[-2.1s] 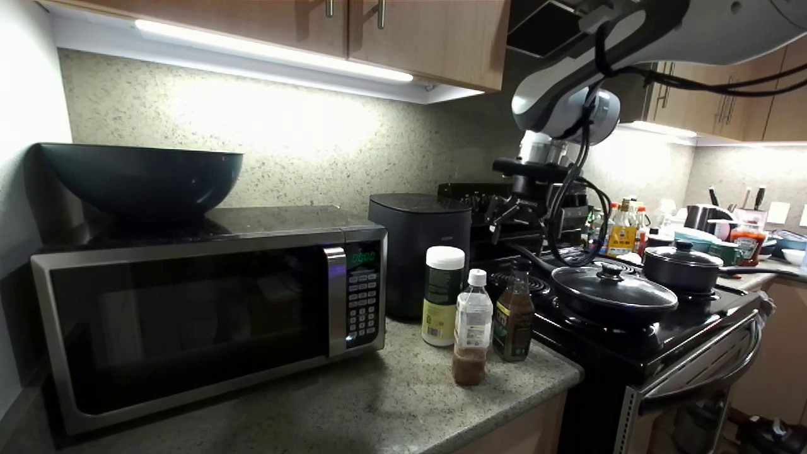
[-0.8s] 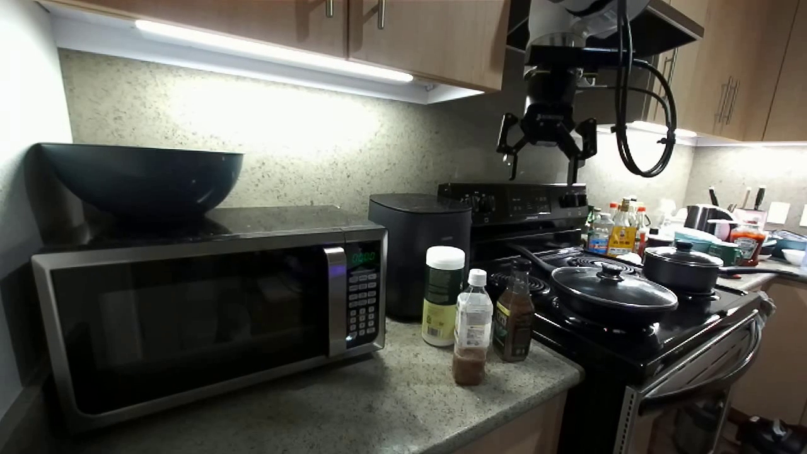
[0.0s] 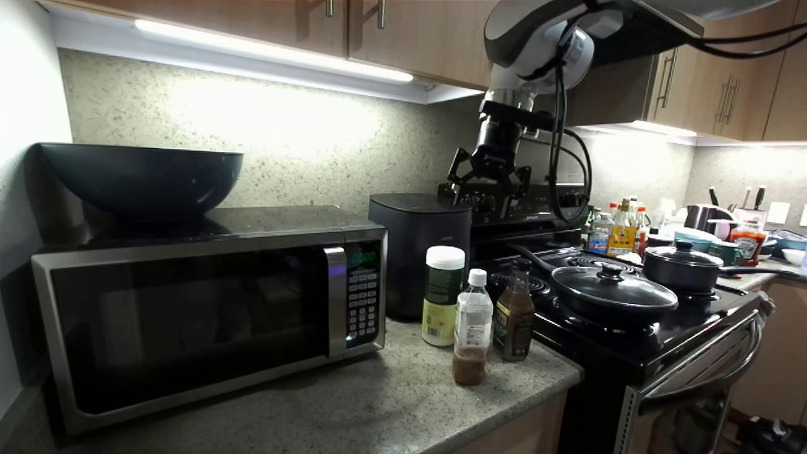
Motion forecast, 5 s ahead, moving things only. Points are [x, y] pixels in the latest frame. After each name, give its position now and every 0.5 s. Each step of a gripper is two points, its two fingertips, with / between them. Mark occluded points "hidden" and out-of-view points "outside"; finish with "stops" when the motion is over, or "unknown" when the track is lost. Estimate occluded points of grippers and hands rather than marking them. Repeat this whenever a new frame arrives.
gripper: [503, 219]/[459, 208] [500, 218]/[457, 207] [495, 241]/[454, 234] [481, 245]/[442, 238] [476, 256]/[438, 249] [466, 259]/[433, 252] [465, 257]/[432, 250] [470, 250]/[435, 246] [470, 254]/[434, 251] [467, 254]/[432, 251] [454, 255]/[421, 250]

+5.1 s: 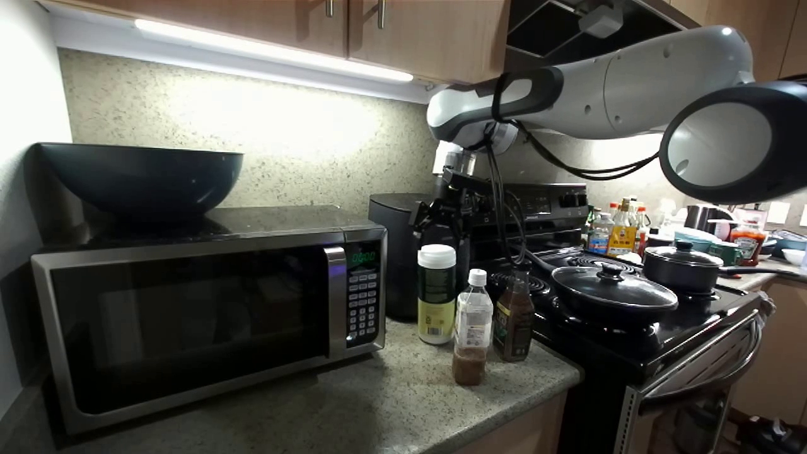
green and yellow wipes canister with white lid: [436, 294] [444, 294] [447, 294] [449, 297] [449, 298] [444, 279] [434, 255] [428, 256] [422, 260] [413, 272] [406, 288]
gripper: [453, 255]/[420, 251] [469, 250]/[436, 248] [476, 249]/[441, 247] [475, 258]/[439, 256] [472, 264]/[438, 262] [468, 246]/[435, 244] [459, 218]/[424, 213] [450, 218]/[411, 214] [450, 219]/[411, 215] [432, 234]/[391, 231] [429, 245]/[388, 244]

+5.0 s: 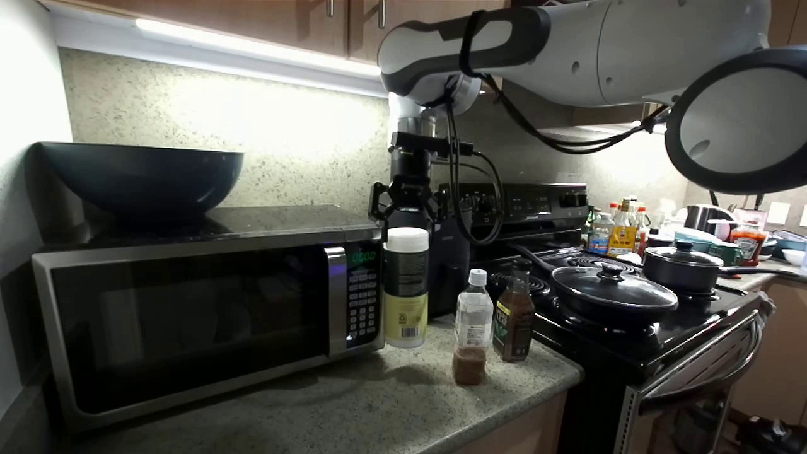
green and yellow wipes canister with white lid: [406, 288] [405, 291] [403, 299] [402, 303] [398, 315] [401, 327] [408, 333] [406, 336] stops
gripper: [429, 245]/[388, 244] [429, 250]/[387, 250] [428, 259]/[386, 256] [429, 262]/[387, 257] [426, 277]/[383, 273] [430, 292]/[386, 283] [444, 298]/[399, 289] [436, 297]/[390, 294] [428, 298]/[379, 299] [433, 296]/[382, 296] [435, 289]/[384, 289]

